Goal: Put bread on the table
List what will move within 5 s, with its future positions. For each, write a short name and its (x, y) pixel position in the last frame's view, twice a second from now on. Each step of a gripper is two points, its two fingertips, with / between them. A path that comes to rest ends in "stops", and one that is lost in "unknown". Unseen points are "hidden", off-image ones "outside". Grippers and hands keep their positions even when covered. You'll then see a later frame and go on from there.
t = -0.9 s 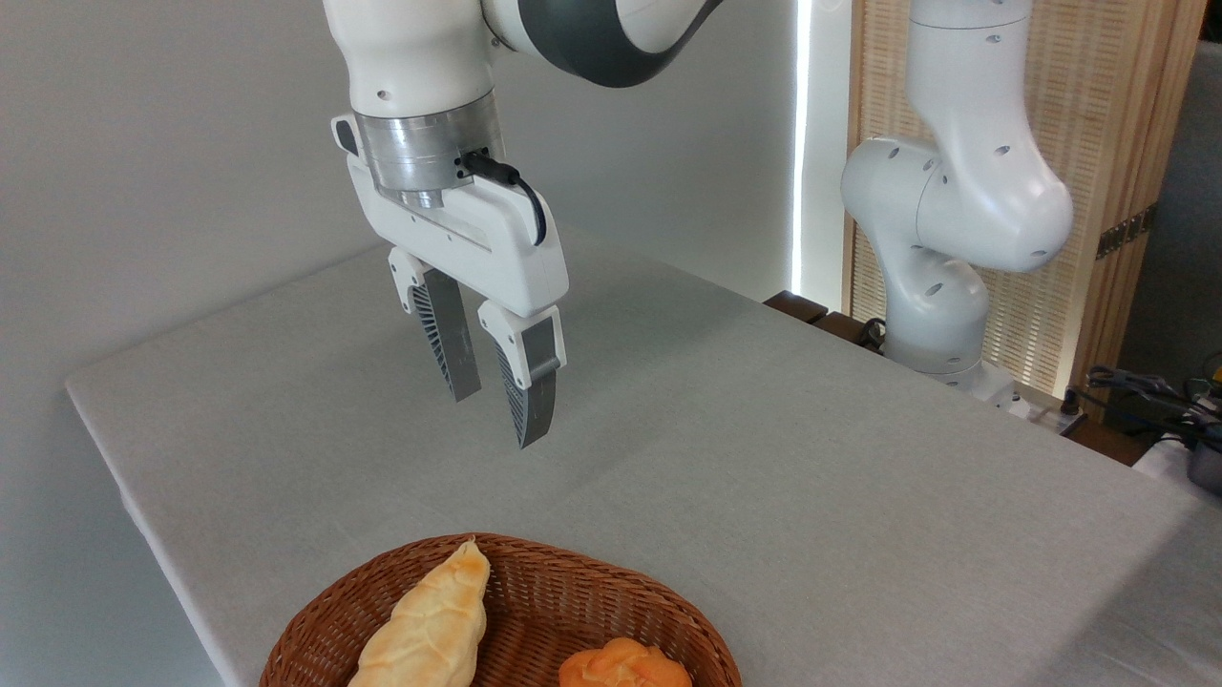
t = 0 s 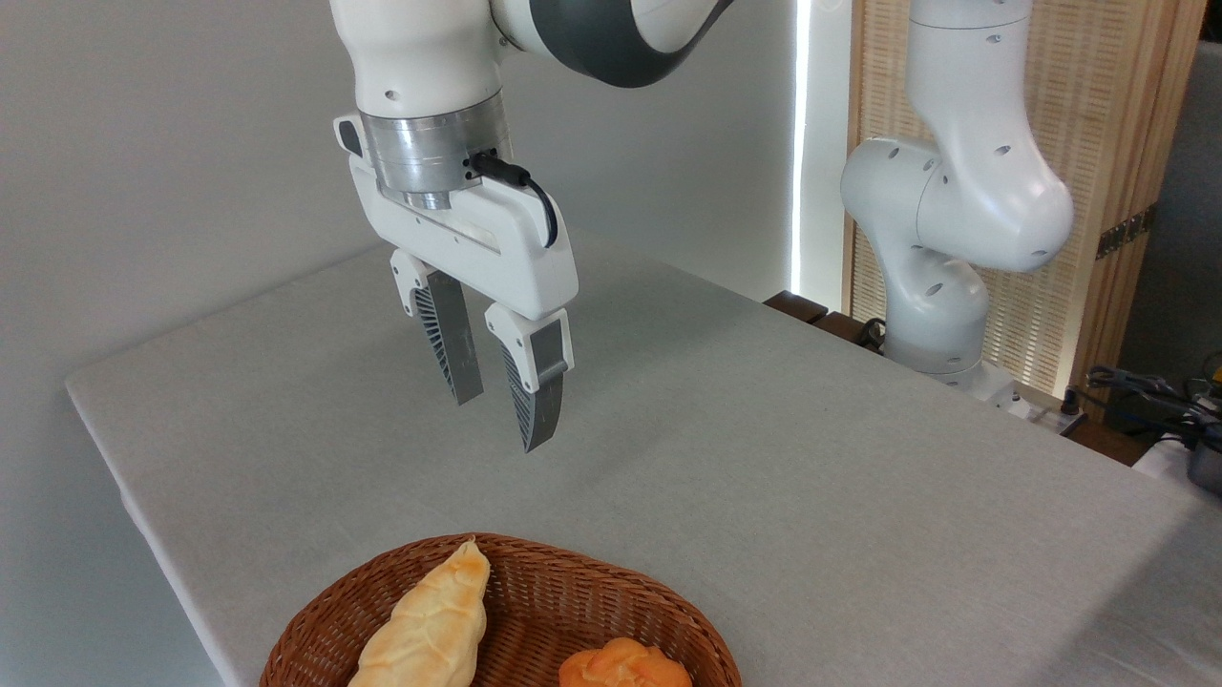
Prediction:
long pale braided bread: (424, 634) (424, 634) (424, 634) (422, 634) (420, 636) (417, 637) (412, 641) (400, 644) (370, 620) (422, 504) (544, 431)
robot gripper: (470, 401)/(538, 447) (451, 406)/(523, 456) (432, 412)/(508, 466) (413, 458)/(496, 513) (395, 531)/(485, 585) (378, 604)/(474, 658) (373, 636)/(464, 685) (371, 636)/(451, 683) (349, 601)/(426, 651) (407, 469)/(470, 510) (527, 401)/(580, 445)

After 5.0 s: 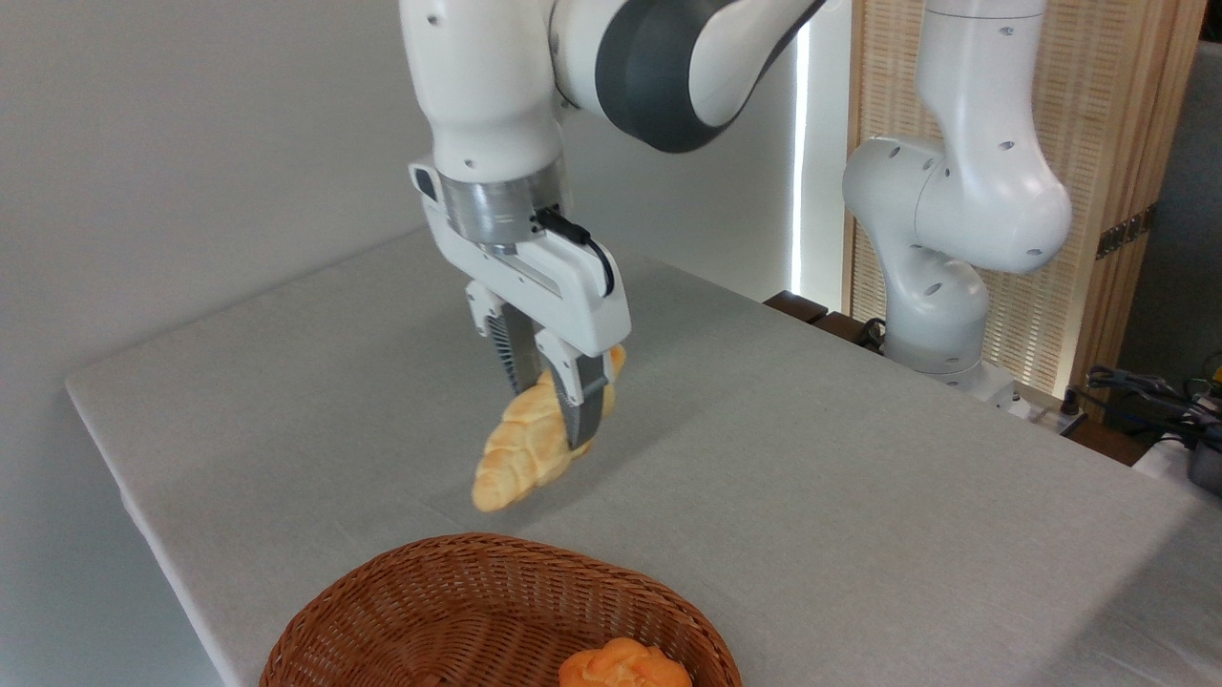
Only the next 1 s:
long pale braided bread: (544, 431) (574, 444) (603, 457)

